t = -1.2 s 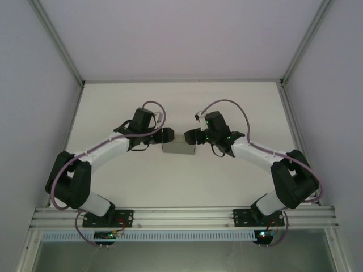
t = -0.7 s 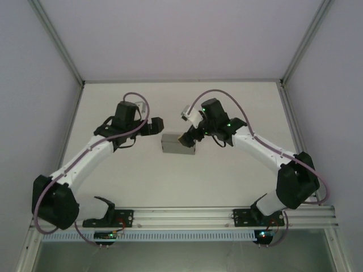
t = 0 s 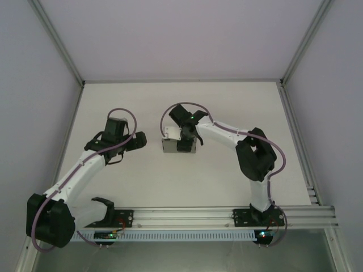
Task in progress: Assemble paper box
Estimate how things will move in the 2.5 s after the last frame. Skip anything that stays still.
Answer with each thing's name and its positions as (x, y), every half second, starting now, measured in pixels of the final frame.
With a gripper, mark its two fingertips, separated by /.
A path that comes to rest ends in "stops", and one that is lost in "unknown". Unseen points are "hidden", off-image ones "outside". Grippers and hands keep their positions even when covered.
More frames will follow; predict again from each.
robot's left gripper: (122, 142)/(141, 137) (122, 142)/(141, 137) (121, 143)/(140, 137) (114, 138)/(134, 133) (96, 138)/(116, 132) (99, 132)/(119, 128)
robot's right gripper: (180, 146)/(181, 133) (184, 136)/(185, 125) (187, 154)/(188, 134) (200, 131)/(213, 113) (241, 130)/(261, 131) (240, 135)/(259, 137)

